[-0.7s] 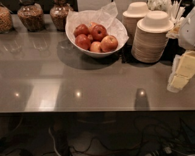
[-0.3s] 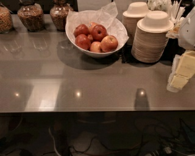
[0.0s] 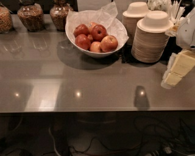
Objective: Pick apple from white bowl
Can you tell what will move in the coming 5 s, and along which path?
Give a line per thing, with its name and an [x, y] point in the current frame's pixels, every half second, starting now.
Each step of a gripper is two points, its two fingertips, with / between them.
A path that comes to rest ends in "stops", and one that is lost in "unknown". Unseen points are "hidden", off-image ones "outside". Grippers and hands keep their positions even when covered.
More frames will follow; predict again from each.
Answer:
robot gripper: [166, 87]/[165, 82] [148, 74]/[148, 70] [134, 64]/[135, 60] [124, 55]/[125, 51] [115, 49]/[116, 45] [109, 47]/[111, 44] [105, 47]/[107, 43] [102, 47]/[104, 43] [101, 49]/[104, 43] [102, 51]/[106, 43] [104, 51]/[109, 42]

